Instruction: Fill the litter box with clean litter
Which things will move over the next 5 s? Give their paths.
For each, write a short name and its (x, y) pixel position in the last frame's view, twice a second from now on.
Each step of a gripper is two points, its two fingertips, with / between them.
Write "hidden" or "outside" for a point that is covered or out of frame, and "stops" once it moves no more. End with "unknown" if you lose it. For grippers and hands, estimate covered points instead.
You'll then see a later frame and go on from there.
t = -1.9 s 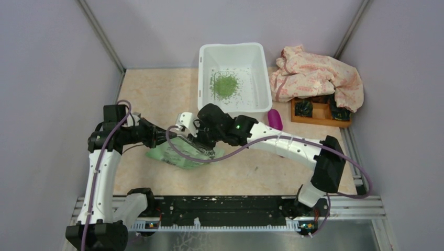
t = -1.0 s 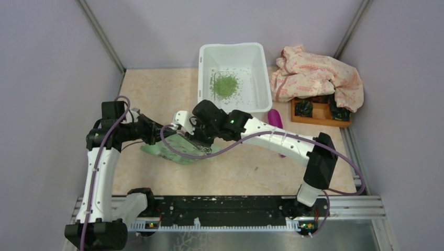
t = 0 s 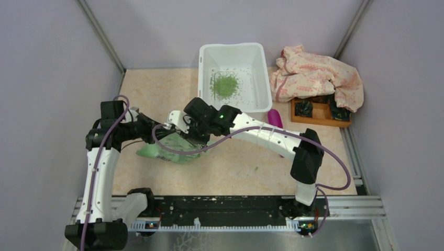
green litter bag: (174, 148) (179, 148) (183, 149) (181, 150) (181, 149) (180, 145) (179, 136) (179, 134) (179, 134) (179, 134) (180, 127)
robot's left gripper: (176, 129)/(176, 129) (176, 128)/(176, 128) (177, 133)/(177, 127) (159, 120)/(160, 112) (140, 133)/(150, 118) (139, 134)/(149, 119) (141, 134)/(151, 119) (145, 140)/(155, 127) (161, 152)/(161, 152) (169, 163)/(169, 163) (169, 151)/(169, 151)
robot's right gripper: (195, 142)/(195, 138) (193, 149)/(196, 134) (209, 149)/(217, 131) (215, 154)/(225, 139) (193, 170)/(196, 164) (177, 145)/(181, 140) (183, 126)/(188, 121) (192, 126)/(199, 116) (216, 144)/(225, 137) (207, 139)/(216, 132) (197, 144)/(204, 136)

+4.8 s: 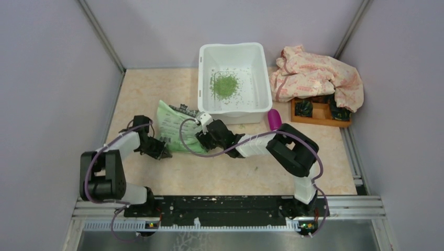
green litter bag: (181, 129) (176, 121) (174, 110) (176, 110) (176, 110) (175, 110) (171, 111) (167, 111) stops
white plastic litter box: (234, 83) (234, 83) (234, 83) (234, 83) (234, 83) (232, 83) (223, 83) (214, 83) stops
purple scoop: (277, 130) (277, 130) (277, 130) (277, 130) (277, 130) (277, 130) (277, 130) (277, 130) (277, 130) (276, 131) (253, 136)
robot's left gripper: (171, 156)/(171, 156) (164, 143)/(164, 143) (154, 120)/(154, 120) (155, 110)/(155, 109) (155, 113)/(159, 107) (157, 120)/(162, 114) (158, 121)/(163, 115) (159, 121)/(163, 114) (154, 120)/(164, 109) (156, 122)/(166, 111) (157, 123)/(167, 113)
robot's right gripper: (201, 142)/(209, 135) (186, 141)/(193, 133) (172, 143)/(179, 133) (201, 101)/(214, 89) (258, 88)/(273, 87) (256, 89)/(262, 89) (236, 90)/(243, 88) (255, 81)/(272, 79) (273, 132)/(289, 132) (274, 138)/(286, 138) (257, 142)/(261, 140)

